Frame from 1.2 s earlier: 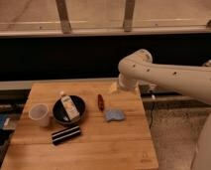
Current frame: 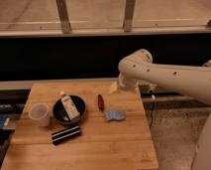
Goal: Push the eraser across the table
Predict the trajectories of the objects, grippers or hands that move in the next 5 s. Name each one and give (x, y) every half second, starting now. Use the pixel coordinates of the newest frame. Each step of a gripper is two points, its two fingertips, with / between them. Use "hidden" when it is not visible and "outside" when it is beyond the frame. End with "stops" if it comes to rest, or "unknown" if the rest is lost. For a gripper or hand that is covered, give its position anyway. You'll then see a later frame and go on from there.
black eraser with white stripes: (67, 135) (67, 135) (67, 135) (67, 135) (67, 135) (67, 135) (67, 135) (67, 135) (64, 137) (56, 141) (47, 149)
robot's right gripper: (111, 95)/(133, 94) (111, 95)/(132, 94) (113, 99)/(121, 97) (105, 110)/(107, 109) (99, 116)/(101, 115) (95, 117)/(96, 117) (87, 121)/(88, 121) (85, 125)/(86, 125) (81, 129)/(82, 128) (73, 132)/(74, 132) (61, 137)/(62, 136)

